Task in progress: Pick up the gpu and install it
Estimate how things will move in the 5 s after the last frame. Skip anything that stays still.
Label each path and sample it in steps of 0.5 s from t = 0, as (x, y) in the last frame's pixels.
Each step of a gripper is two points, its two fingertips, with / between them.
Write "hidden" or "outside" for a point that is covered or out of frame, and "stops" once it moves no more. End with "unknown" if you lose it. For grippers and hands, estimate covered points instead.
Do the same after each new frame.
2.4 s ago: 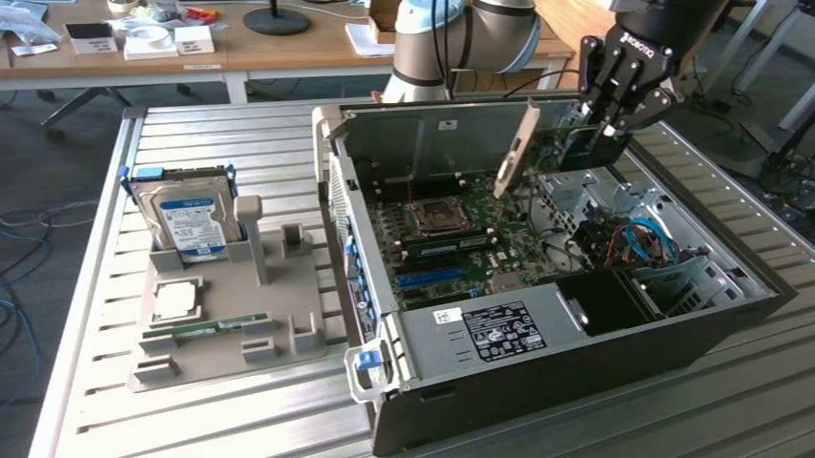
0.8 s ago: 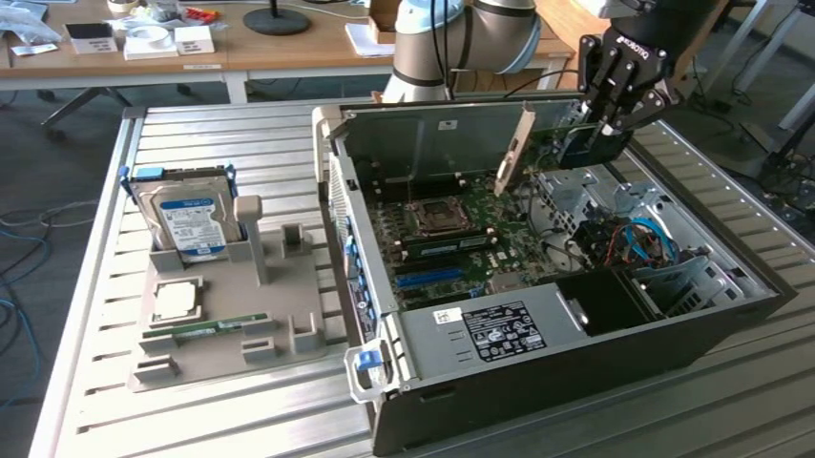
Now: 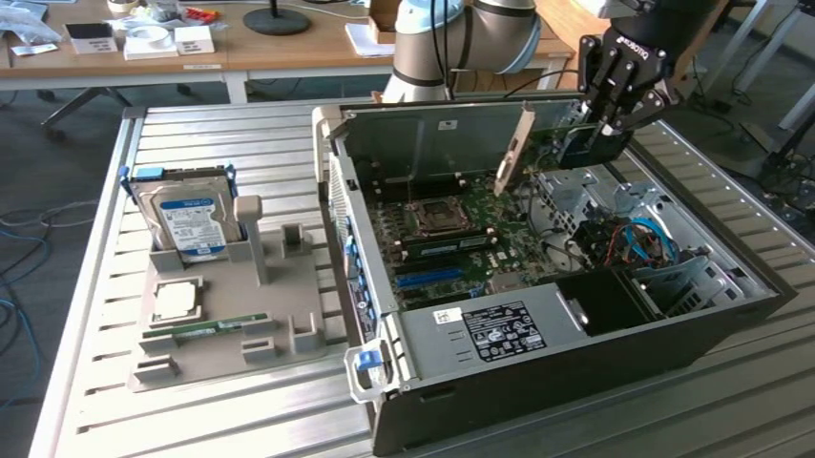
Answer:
green graphics card with metal bracket: (563, 148) (560, 148) (556, 148) (550, 148) (543, 149) (536, 150) (533, 150) (531, 151) (528, 151) (525, 151) (519, 152)
gripper: (585, 134)/(594, 143) (585, 134)/(593, 144) (580, 135)/(588, 144) (575, 136)/(583, 145) (568, 137)/(575, 146) (562, 137)/(569, 147) (557, 138)/(564, 148) (551, 138)/(557, 148) stops

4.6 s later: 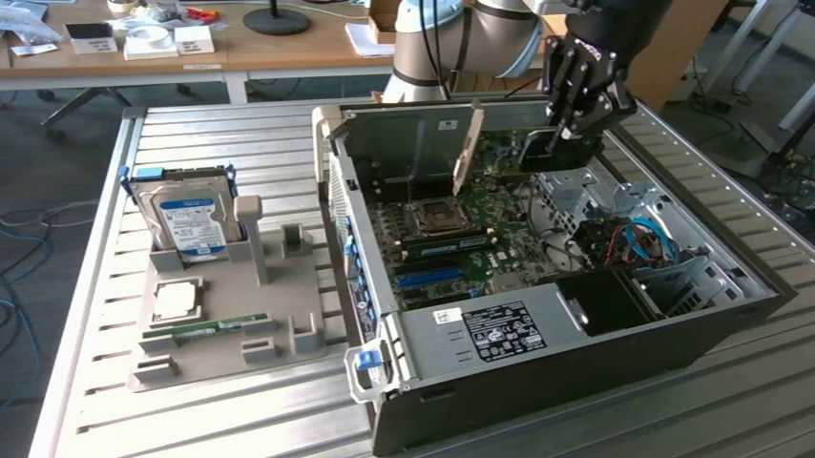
green graphics card with metal bracket: (525, 151) (517, 152) (510, 154) (502, 155) (493, 156) (485, 157) (478, 158) stops
gripper: (550, 138)/(556, 148) (544, 139)/(551, 149) (537, 140)/(543, 150) (527, 142)/(533, 152) (519, 143)/(525, 153) (511, 144)/(517, 155) (504, 145)/(510, 156) stops

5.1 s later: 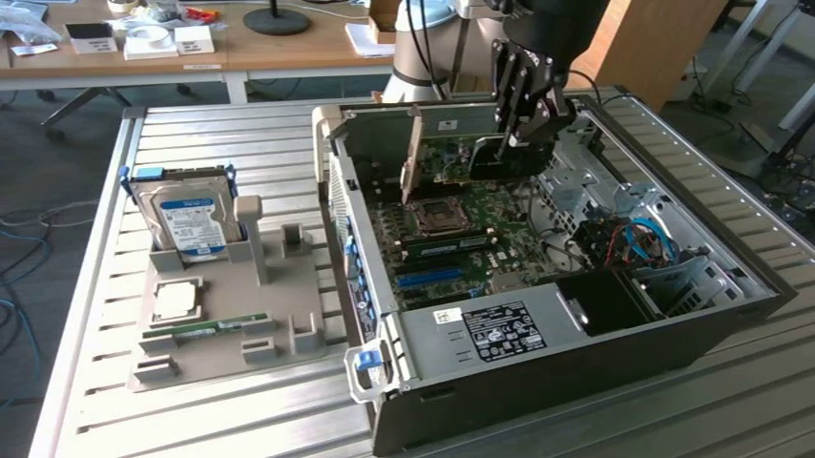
green graphics card with metal bracket: (472, 159) (472, 160) (472, 160) (472, 161) (471, 165) (469, 172) (467, 177) (465, 182) (463, 188) (462, 194) (461, 199)
gripper: (500, 146)/(505, 157) (500, 146)/(505, 157) (499, 148)/(504, 159) (499, 148)/(504, 159) (498, 152)/(503, 162) (496, 158)/(501, 168) (495, 162)/(501, 172) (493, 168)/(498, 178) (492, 174)/(498, 185) (490, 181)/(496, 192) (489, 184)/(494, 195)

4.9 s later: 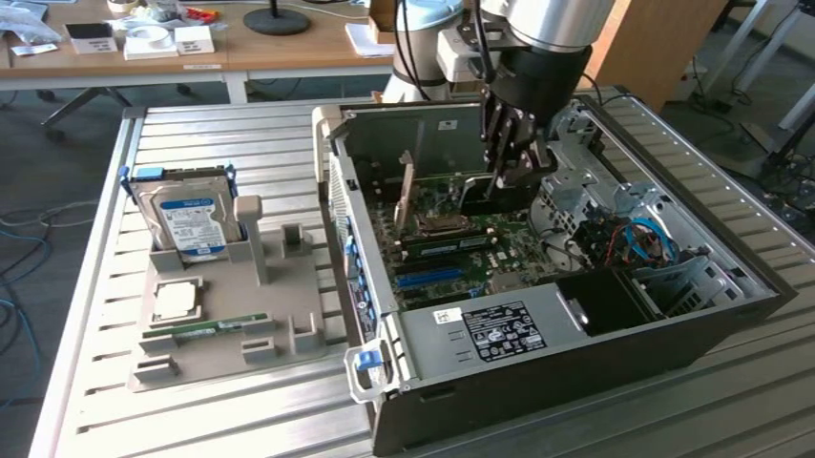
green graphics card with metal bracket: (461, 198) (460, 202) (460, 205) (460, 206) (460, 206) (459, 208) (458, 209) (458, 211) (456, 215) stops
gripper: (489, 184)/(495, 195) (489, 185)/(495, 196) (488, 192)/(493, 202) (488, 193)/(493, 203) (488, 193)/(493, 203) (488, 193)/(493, 204) (487, 196)/(492, 207) (486, 196)/(491, 207) (484, 201)/(489, 212) (481, 206)/(486, 217) (481, 207)/(486, 217)

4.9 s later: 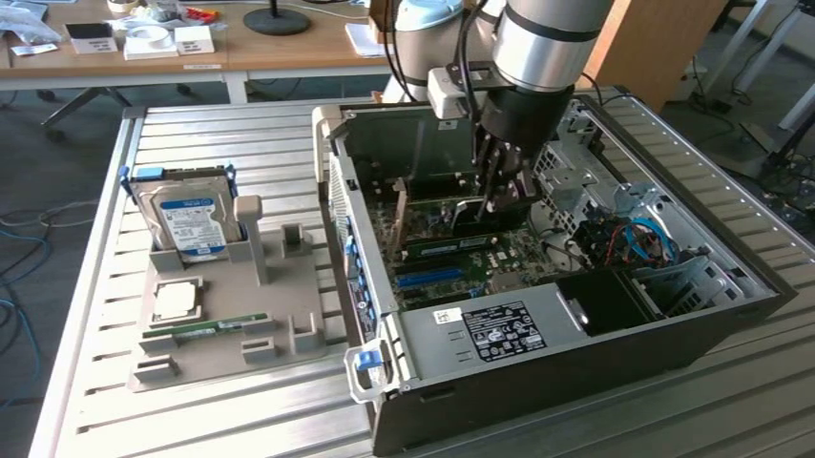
green graphics card with metal bracket: (453, 220) (453, 221) (452, 222) (451, 223) (450, 227) (448, 231) (446, 236) (444, 240) (443, 244) stops
gripper: (481, 207)/(486, 217) (481, 207)/(486, 217) (481, 207)/(486, 217) (479, 208)/(484, 218) (473, 215)/(478, 225) (471, 221)/(475, 232) (470, 223)/(474, 234) (469, 228)/(473, 239) (468, 232)/(472, 242) stops

